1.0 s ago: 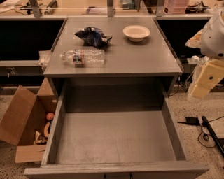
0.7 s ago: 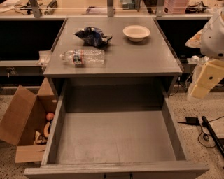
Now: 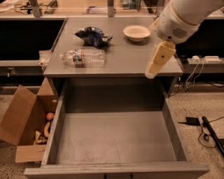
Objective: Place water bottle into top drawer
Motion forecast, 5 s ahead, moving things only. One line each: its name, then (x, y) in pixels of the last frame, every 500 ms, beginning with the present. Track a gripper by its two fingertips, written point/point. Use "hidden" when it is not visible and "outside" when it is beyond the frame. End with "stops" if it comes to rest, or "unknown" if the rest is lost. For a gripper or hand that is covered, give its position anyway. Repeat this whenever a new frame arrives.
clear plastic water bottle: (84, 58) (84, 58) (84, 58) (84, 58) (84, 58) (84, 58) (81, 58) (77, 60) (76, 64) (77, 73) (85, 88)
robot gripper: (150, 76)/(149, 29) (130, 73)/(134, 33) (111, 71)/(118, 37) (109, 70)/(116, 40) (105, 69)/(110, 42) (96, 68)/(102, 43) (89, 66)/(94, 48) (85, 66)/(88, 54) (85, 72)/(90, 59) (86, 81)/(92, 67) (94, 95)/(99, 82)

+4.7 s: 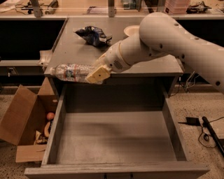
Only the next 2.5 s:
clear plastic water bottle: (77, 73) (89, 96) (96, 113) (102, 125) (104, 127) (105, 128)
robot gripper: (86, 81)/(92, 67) (98, 103)/(102, 89) (105, 119)/(109, 107) (110, 131)/(114, 119) (113, 137)/(121, 115) (114, 139)/(126, 109)

